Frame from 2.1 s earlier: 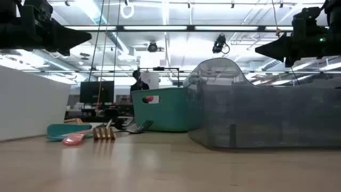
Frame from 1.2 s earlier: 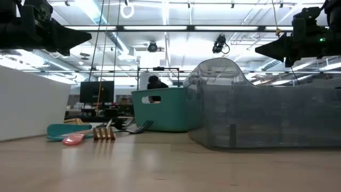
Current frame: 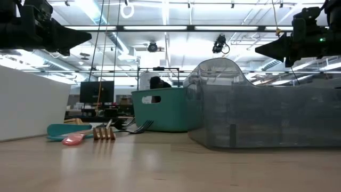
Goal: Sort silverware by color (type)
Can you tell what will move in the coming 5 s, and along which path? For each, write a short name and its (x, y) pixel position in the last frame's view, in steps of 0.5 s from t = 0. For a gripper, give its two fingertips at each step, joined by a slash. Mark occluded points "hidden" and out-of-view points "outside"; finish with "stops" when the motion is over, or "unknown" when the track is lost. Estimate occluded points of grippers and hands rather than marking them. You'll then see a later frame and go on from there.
robot's left gripper: (91, 37)/(91, 37) (91, 37)/(91, 37) (90, 25)/(90, 25) (81, 0)/(81, 0) (101, 12)/(101, 12) (112, 20)/(112, 14) (113, 22)/(113, 17) (113, 22)/(113, 17) (112, 22)/(113, 17) (112, 26)/(112, 21) (112, 26)/(112, 21)
robot's right gripper: (255, 50)/(255, 50) (255, 50)/(255, 50) (255, 46)/(255, 47) (257, 37)/(257, 38) (247, 70)/(247, 70) (243, 95)/(244, 95) (264, 112)/(264, 111) (281, 125)/(278, 124) (276, 121)/(272, 119) (279, 129)/(273, 126) (282, 128)/(281, 128)

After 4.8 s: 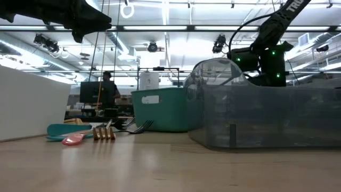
long wooden fork: hidden hidden hidden hidden (262, 51) (273, 53) (284, 54) (287, 63) (282, 65) (276, 71) (272, 77)
translucent grey bin: (265, 111) (265, 111) (265, 111) (265, 111) (265, 111) (269, 111) (272, 111) (273, 111) (273, 111) (273, 111) (269, 111)
robot's right gripper: (279, 128)/(276, 128) (286, 129)/(285, 129) (267, 102)/(266, 102) (244, 50)/(244, 51) (252, 51)/(252, 53) (271, 78)/(271, 79) (281, 54)/(281, 55) (305, 67)/(304, 68) (295, 59)/(294, 60) (279, 66)/(278, 68) (279, 76)/(278, 77)

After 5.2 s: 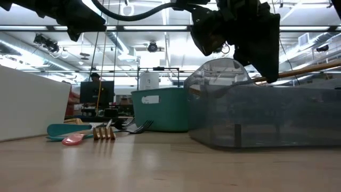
long wooden fork: (271, 77) (267, 79) (271, 87) (274, 95) (277, 103) stops
translucent grey bin: (267, 110) (263, 111) (262, 111) stops
robot's right gripper: (276, 76)/(275, 78) (268, 78)/(268, 80) (264, 79)/(263, 83) (276, 69)/(274, 76) (263, 73)/(259, 75) (243, 69)/(240, 69) (245, 83)/(244, 82) (259, 105)/(258, 104) (261, 118)/(260, 116) (270, 126)/(269, 125) (271, 129)/(271, 128)

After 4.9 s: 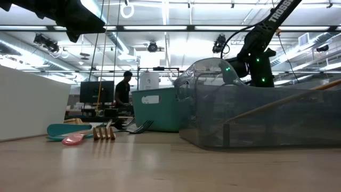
pink-handled utensil: hidden hidden hidden hidden hidden (184, 50) (177, 49) (175, 66) (167, 86) (169, 93) (169, 111)
robot's right gripper: (271, 129)/(270, 128) (276, 119)/(276, 119) (282, 100)/(282, 100) (282, 99)/(282, 99) (237, 77)/(237, 77) (202, 63)/(201, 62) (177, 51)/(176, 51) (181, 68)/(180, 68) (178, 93)/(177, 93) (183, 100)/(182, 99) (185, 100)/(182, 98)

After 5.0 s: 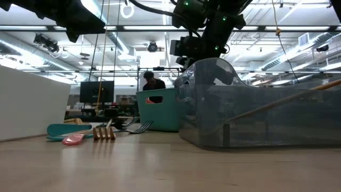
robot's right gripper: (185, 100)/(182, 98) (187, 68)/(185, 66) (221, 73)/(220, 72) (234, 92)/(237, 91) (229, 109)/(236, 108) (227, 119)/(236, 120) (228, 123)/(237, 123) (230, 124)/(239, 125) (237, 126)/(243, 126) (245, 123)/(250, 123) (247, 127)/(252, 127)

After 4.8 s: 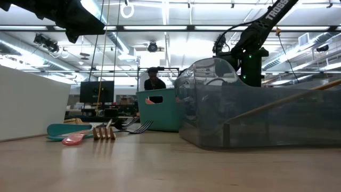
pink-handled metal fork: hidden hidden hidden hidden (195, 60) (183, 38) (178, 21) (181, 14) (181, 12) (181, 19) (181, 36)
robot's left gripper: (105, 33)/(105, 28) (105, 33)/(105, 28) (105, 33)/(105, 28) (105, 33)/(105, 28) (115, 33)/(115, 28) (131, 37)/(131, 33) (155, 35)/(158, 30) (174, 30)/(181, 27) (179, 29)/(185, 27) (182, 28)/(182, 28) (177, 36)/(177, 35)
robot's right gripper: (246, 124)/(251, 124) (247, 128)/(249, 128) (232, 114)/(233, 114) (212, 85)/(212, 85) (191, 58)/(191, 58) (180, 35)/(180, 35) (177, 14)/(177, 15) (182, 9)/(182, 9) (183, 4)/(183, 5) (180, 4)/(182, 9) (193, 15)/(196, 22)

